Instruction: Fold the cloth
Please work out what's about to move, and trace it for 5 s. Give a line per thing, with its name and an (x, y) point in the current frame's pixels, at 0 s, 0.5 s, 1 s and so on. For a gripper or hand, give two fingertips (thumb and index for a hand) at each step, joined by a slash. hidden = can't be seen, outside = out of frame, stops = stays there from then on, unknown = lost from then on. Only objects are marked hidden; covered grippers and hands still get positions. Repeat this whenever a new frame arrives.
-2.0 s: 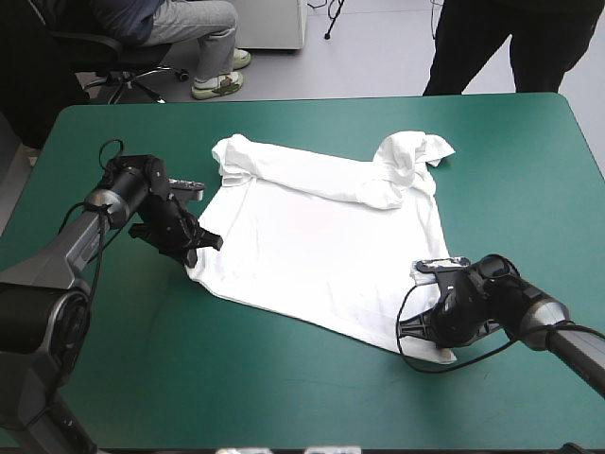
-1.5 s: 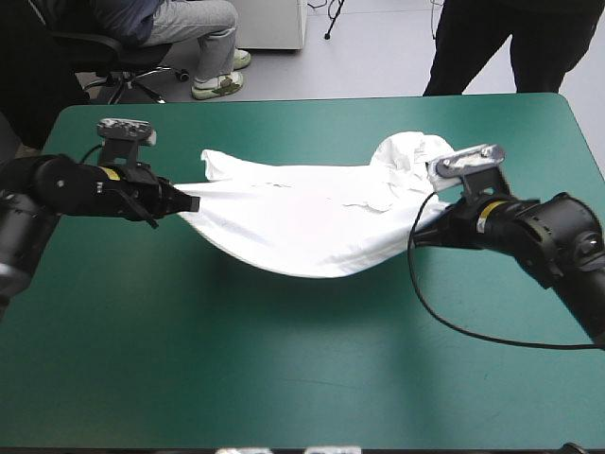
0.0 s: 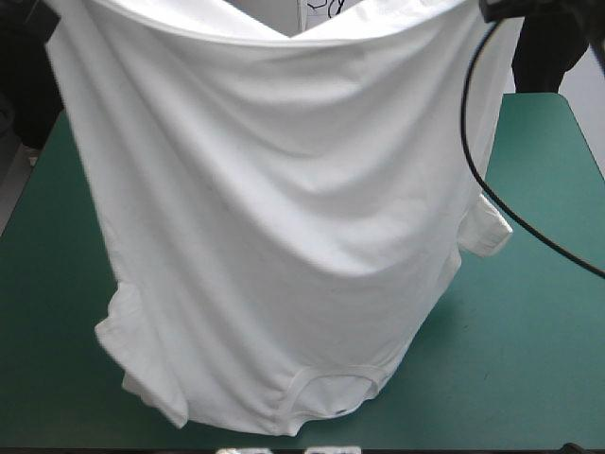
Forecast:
white T-shirt: (274, 194) (288, 86) (287, 92) (300, 174) (297, 210) (294, 240) (294, 255) stops
left gripper: outside outside outside (195, 214)/(198, 211) (175, 305)/(178, 301) (161, 364)/(164, 360) (167, 391)/(167, 367) (155, 363)/(153, 328) (169, 275)/(175, 245) (166, 250)/(186, 251) (176, 254)/(190, 258)
right gripper: outside outside outside (410, 206)/(413, 208) (420, 294)/(424, 296) (432, 357)/(436, 360) (439, 366)/(450, 391) (446, 299)/(462, 334) (448, 244)/(461, 280) (448, 235)/(460, 273) (444, 231)/(456, 268)

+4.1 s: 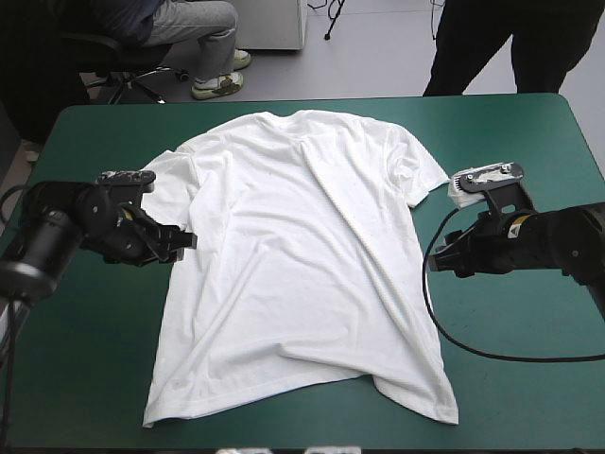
white T-shirt: (294, 258) (294, 258) (294, 258) (294, 258) (294, 258) (294, 258) (296, 259) (299, 260) (289, 222) (279, 182) (290, 130)
left gripper: (172, 262)/(180, 233) (166, 248)/(187, 254) (178, 255)/(191, 259) (189, 262)/(194, 263) (189, 262)/(194, 263) (189, 262)/(194, 263) (184, 241)/(189, 241) (177, 213)/(182, 213) (143, 153)/(148, 152) (108, 91)/(113, 88) (132, 34)/(136, 32)
right gripper: (448, 237)/(460, 274) (448, 235)/(460, 272) (443, 230)/(456, 267) (431, 214)/(443, 248) (404, 221)/(430, 221) (399, 236)/(424, 233) (408, 225)/(424, 224) (421, 207)/(426, 208) (445, 148)/(449, 150) (470, 87)/(474, 90) (455, 46)/(459, 49)

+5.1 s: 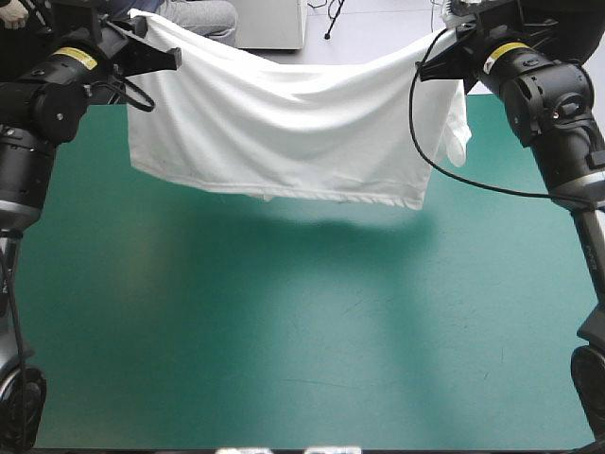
white T-shirt: (293, 120) (307, 126) (316, 204) (312, 244) (309, 268) (309, 268) (309, 268) (309, 268) (309, 268) (306, 268) (300, 270)
left gripper: (139, 25)/(144, 22) (162, 82)/(167, 79) (169, 271)/(174, 268) (164, 323)/(173, 301) (147, 332)/(159, 298) (113, 276)/(121, 240) stops
right gripper: (450, 40)/(454, 43) (441, 97)/(444, 100) (440, 249)/(443, 252) (442, 284)/(451, 305) (453, 278)/(464, 311) (477, 211)/(484, 242) (467, 212)/(496, 222) (462, 233)/(490, 235) (468, 233)/(477, 233) (435, 216)/(440, 216) (367, 231)/(376, 230)
hand on the left: (27, 16)/(23, 26) (30, 14)/(25, 23) (36, 3)/(30, 10) outside outside outside outside outside outside outside outside

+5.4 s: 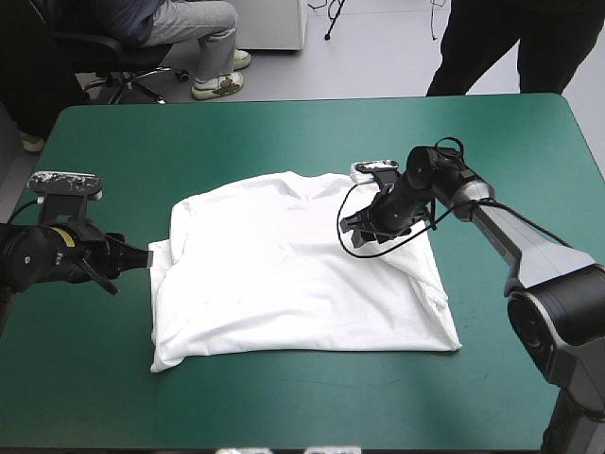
white T-shirt: (300, 270) (300, 270) (300, 270) (300, 270) (300, 270) (300, 270) (300, 270) (299, 267) (298, 249) (298, 225) (296, 214)
left gripper: (116, 273)/(124, 236) (142, 289)/(149, 251) (158, 356)/(169, 319) (164, 364)/(172, 346) (166, 360)/(171, 360) (166, 360)/(171, 360) (166, 360)/(171, 360) (165, 350)/(170, 349) (163, 299)/(167, 296) (170, 229)/(174, 227) (184, 188)/(189, 187)
right gripper: (355, 245)/(383, 241) (424, 220)/(439, 242) (459, 227)/(471, 259) (465, 243)/(477, 278) (461, 269)/(474, 303) (446, 318)/(460, 350) (446, 333)/(455, 349) (444, 335)/(449, 338) (437, 288)/(441, 291) (434, 227)/(438, 229) (424, 186)/(429, 187)

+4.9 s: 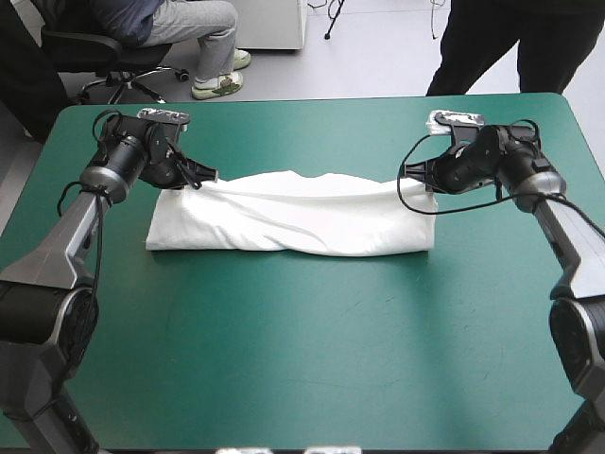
white T-shirt: (296, 215) (296, 212) (296, 211) (296, 211) (296, 211) (296, 211) (294, 211) (284, 206) (271, 195) (269, 193) (258, 199)
left gripper: (181, 187)/(186, 186) (185, 188)/(202, 187) (191, 176)/(218, 172) (258, 198)/(271, 195) (294, 221)/(299, 221) (294, 225)/(299, 225) (294, 225)/(299, 225) (294, 225)/(299, 225) (294, 225)/(299, 225) (234, 191)/(239, 190) (191, 196)/(196, 193)
right gripper: (426, 187)/(431, 189) (416, 186)/(435, 189) (416, 182)/(445, 184) (420, 178)/(448, 179) (416, 188)/(446, 191) (401, 212)/(436, 217) (396, 222)/(411, 221) (379, 195)/(387, 193) (344, 167)/(352, 165) (342, 163)/(349, 161) (302, 179)/(313, 178)
hand on the right: outside outside outside outside outside outside outside outside (254, 8)/(251, 18) (237, 8)/(239, 16) outside

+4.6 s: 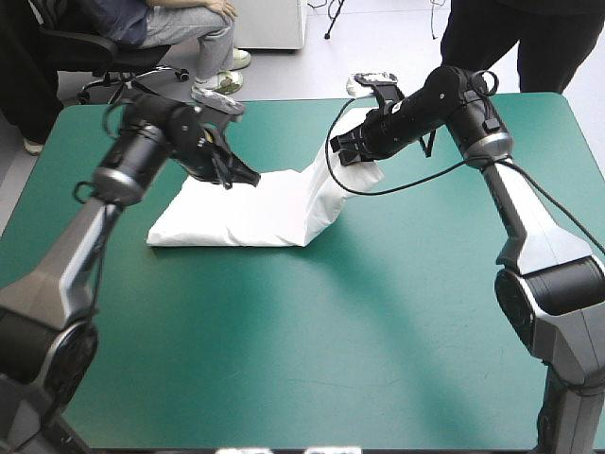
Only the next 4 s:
white T-shirt: (269, 193) (256, 200) (243, 207) (238, 211) (237, 212) (237, 212) (243, 209) (358, 202) (423, 198)
left gripper: (223, 184)/(228, 184) (185, 198)/(190, 195) (147, 211)/(152, 207) (132, 217)/(137, 212) (132, 217)/(137, 212) (136, 215)/(141, 210) (140, 215)/(145, 210) stops
right gripper: (342, 163)/(350, 161) (294, 182)/(306, 182) (246, 201)/(263, 203) (254, 200)/(272, 202) (283, 204)/(307, 201) (285, 220)/(314, 215) (297, 214)/(304, 212) (414, 212)/(421, 211) (479, 211)/(486, 210)

